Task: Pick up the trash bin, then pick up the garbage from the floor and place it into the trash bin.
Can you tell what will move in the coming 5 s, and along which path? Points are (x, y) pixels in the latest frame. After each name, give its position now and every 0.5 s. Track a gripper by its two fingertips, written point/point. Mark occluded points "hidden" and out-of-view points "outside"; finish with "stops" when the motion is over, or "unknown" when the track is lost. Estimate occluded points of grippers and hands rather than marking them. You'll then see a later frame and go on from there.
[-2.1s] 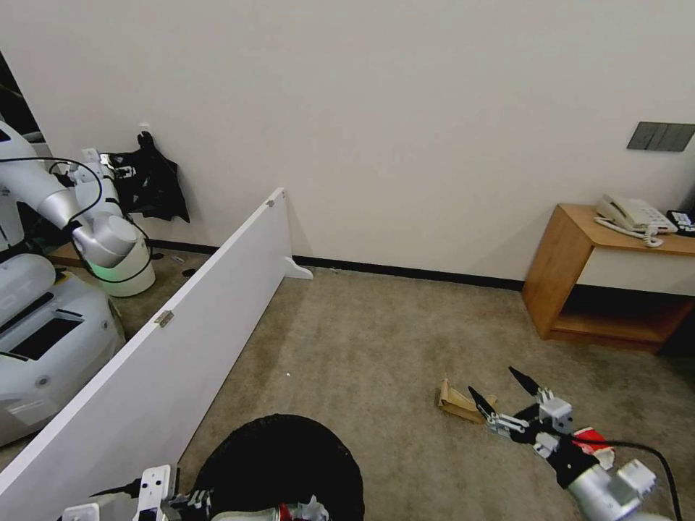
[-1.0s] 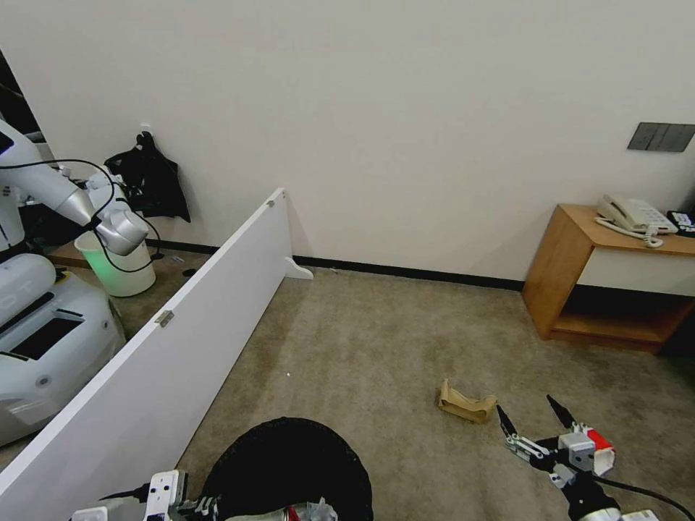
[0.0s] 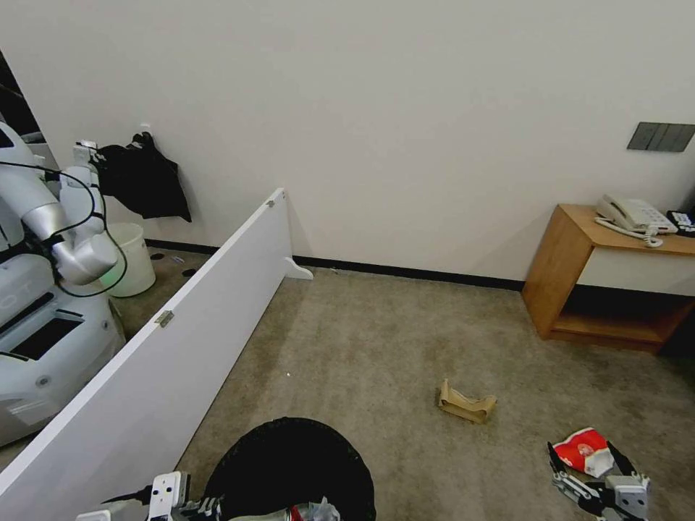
red and white paper bag: (583, 452) (583, 452) (584, 453) (585, 454) (591, 464) (599, 476) (606, 487) (612, 496) stops
brown paper bag: (466, 404) (466, 404) (466, 405) (467, 407) (470, 415) (474, 424) (477, 433) (480, 440) stops
robot's right gripper: (610, 449)/(551, 448) (613, 449)/(554, 449) (620, 448)/(560, 445) (624, 448)/(564, 444) (625, 448)/(565, 445) (625, 448)/(565, 445) (626, 449)/(566, 446) (634, 467)/(577, 461) (632, 486)/(578, 478) (637, 498)/(583, 486) outside/(575, 503)

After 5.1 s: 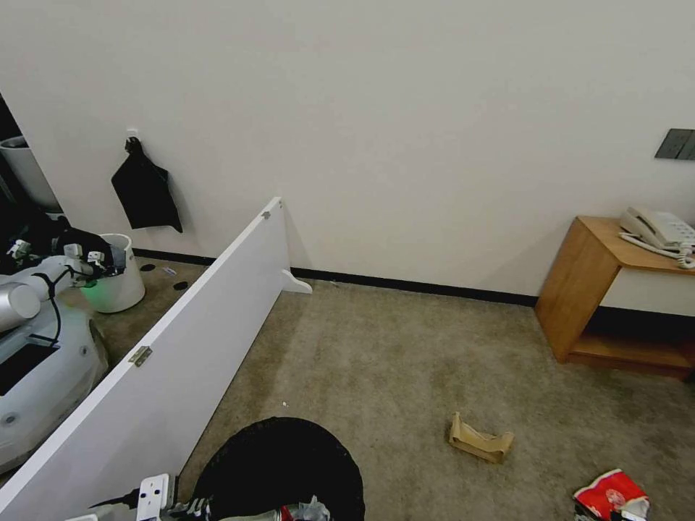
red and white paper bag: (612, 496) (612, 496) (612, 496) (612, 496) (610, 493) (607, 488) (605, 438) (566, 333) (477, 281) (377, 284) (301, 322)
robot's right gripper: outside/(580, 511) outside/(600, 509) (644, 517)/(592, 491) (631, 520)/(582, 492) (619, 508)/(589, 492) (611, 502)/(609, 501) (622, 464)/(622, 464) (580, 334)/(579, 334) (477, 294)/(477, 294) (370, 293)/(370, 293) (305, 321)/(305, 322)

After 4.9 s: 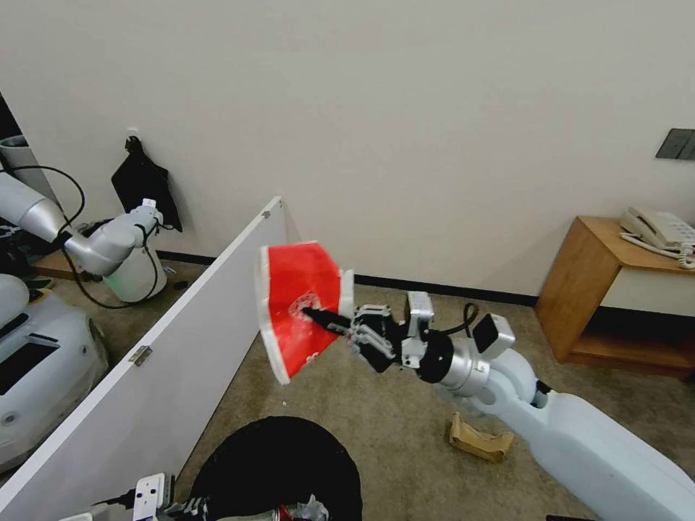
red and white paper bag: (303, 308) (293, 377) (283, 437) (277, 457) (277, 464) (305, 475) stops
robot's right gripper: (309, 315)/(309, 315) (302, 376)/(302, 377) (297, 434)/(297, 435) (293, 452)/(293, 453) (288, 438)/(292, 462) (293, 417)/(303, 482) (300, 412)/(312, 486) (312, 384)/(318, 451) (415, 294)/(386, 317) (466, 334)/(430, 344) (511, 385)/(469, 388)

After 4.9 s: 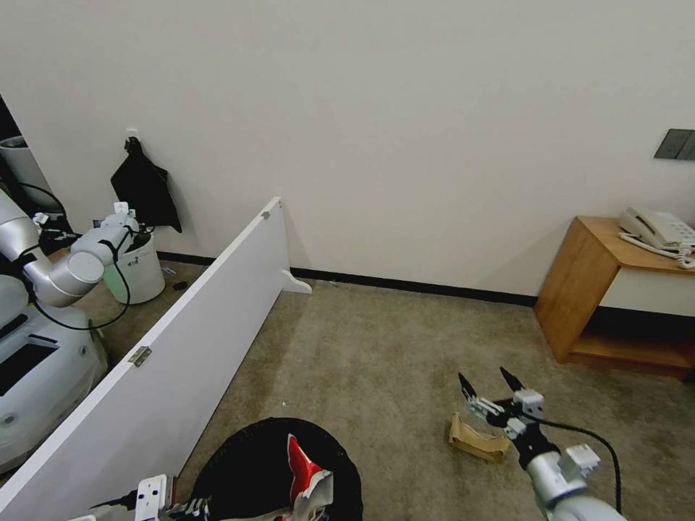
brown paper bag: (480, 440) (480, 440) (480, 440) (480, 440) (481, 444) (484, 453) (488, 464) (491, 473) stops
robot's right gripper: (505, 375)/(463, 380) (526, 415)/(481, 414) (531, 440)/(485, 440) (540, 449)/(492, 448) (544, 445)/(496, 445) (544, 445)/(496, 445) (543, 444)/(495, 443) (545, 443)/(497, 444) (541, 473)/(502, 496) (544, 479)/(511, 508) (540, 471)/(509, 499)

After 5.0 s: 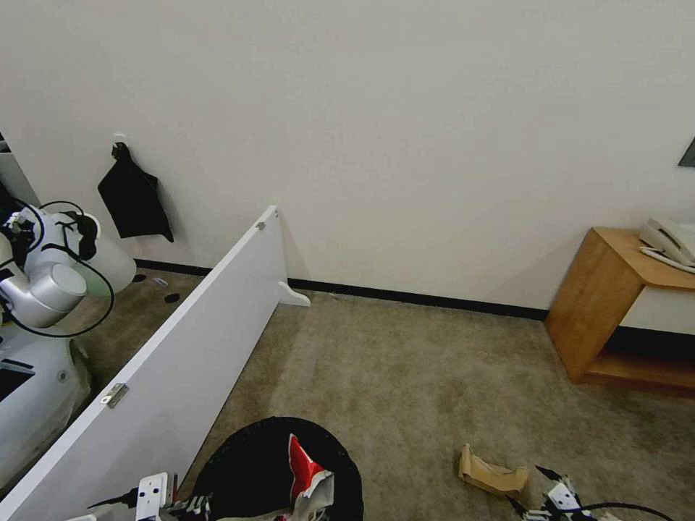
brown paper bag: (492, 474) (492, 474) (491, 472) (490, 470) (498, 467) (501, 439) (462, 357) (376, 302) (280, 336) (249, 389) (255, 407)
robot's right gripper: (540, 471)/(509, 499) (511, 465)/(484, 492) (507, 459)/(483, 484) (500, 467)/(491, 476) (504, 472)/(503, 472) (514, 436)/(514, 437) (464, 350)/(463, 350) (386, 300)/(386, 301) (291, 339)/(291, 339) (268, 389)/(268, 389) (276, 411)/(276, 411)

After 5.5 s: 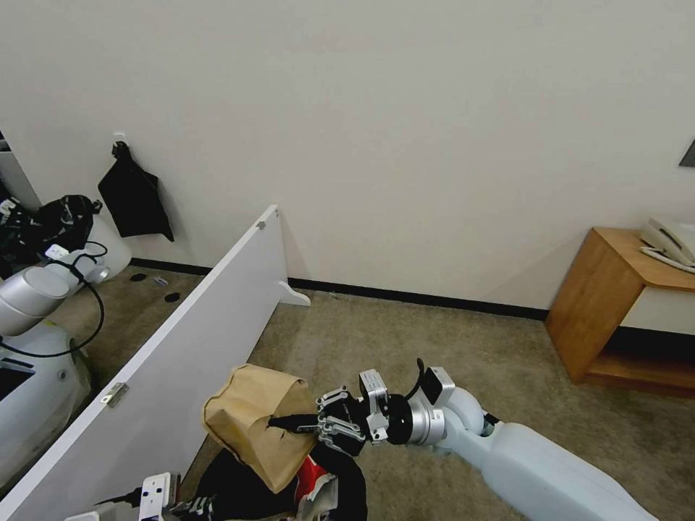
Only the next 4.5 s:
brown paper bag: (261, 426) (264, 471) (267, 506) (269, 501) (268, 499) (267, 497) stops
robot's right gripper: (277, 423)/(277, 423) (273, 430)/(275, 442) (276, 422)/(282, 471) (282, 413)/(292, 482) (324, 347)/(314, 393) (500, 299)/(458, 310) (619, 333)/(555, 342) (629, 358)/(562, 364) (619, 364)/(554, 369) (610, 368)/(546, 374)

